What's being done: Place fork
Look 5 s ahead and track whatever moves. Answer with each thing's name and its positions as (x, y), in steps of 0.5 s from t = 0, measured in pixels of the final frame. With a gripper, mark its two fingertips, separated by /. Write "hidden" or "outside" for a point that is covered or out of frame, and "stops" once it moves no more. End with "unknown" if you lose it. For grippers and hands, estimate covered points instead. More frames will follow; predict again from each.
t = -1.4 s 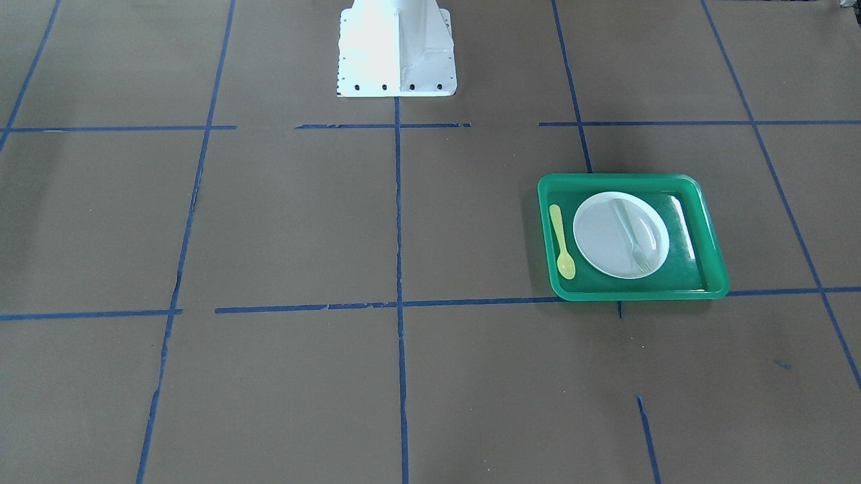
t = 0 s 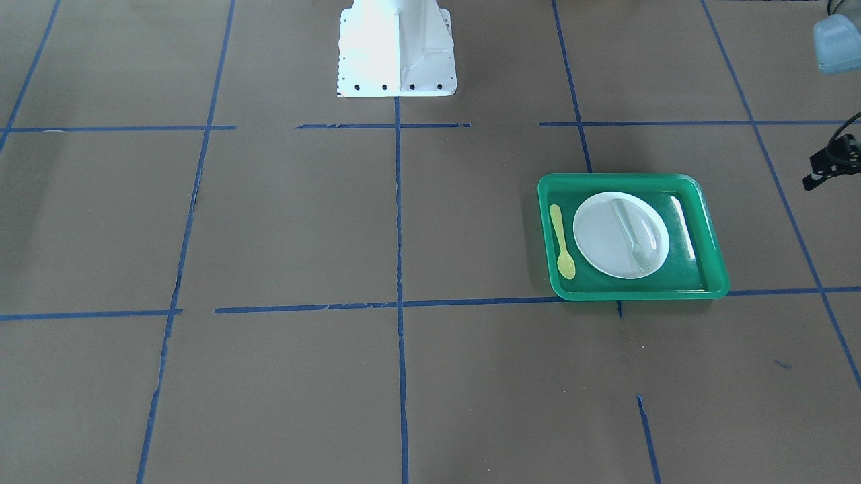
pale translucent plastic fork: (630, 233) (630, 233) (630, 233) (630, 233) (630, 233) (635, 232) (660, 231) (686, 230) (691, 232) (687, 235) (684, 236)
robot's left gripper: (860, 194)/(807, 186) (721, 207)/(677, 206) (661, 222)/(620, 227) (648, 226)/(611, 231) (635, 230)/(620, 231) (631, 229)/(624, 230) (640, 228)/(633, 229) (682, 225)/(674, 226) (694, 230)/(686, 231) (690, 235)/(682, 236) (682, 233)/(674, 233)

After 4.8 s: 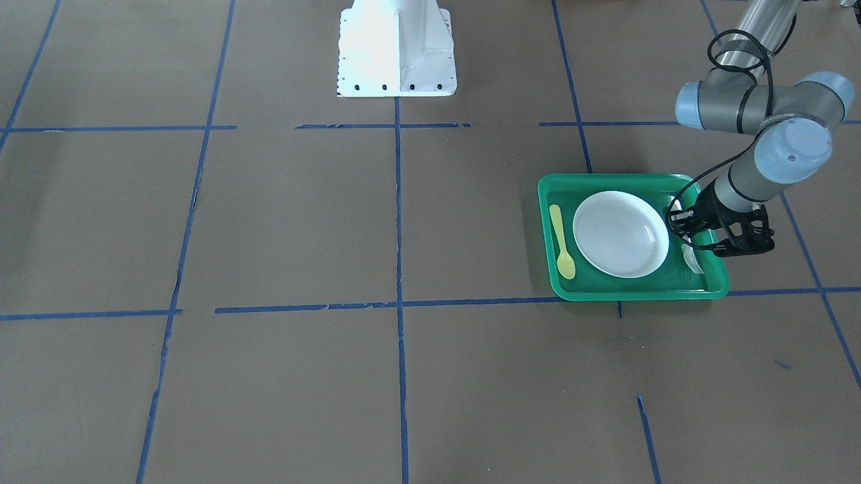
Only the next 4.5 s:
robot's left gripper: (683, 233)/(676, 234) (688, 232)/(671, 233) (752, 240)/(729, 240) outside/(820, 230) outside outside outside outside outside outside

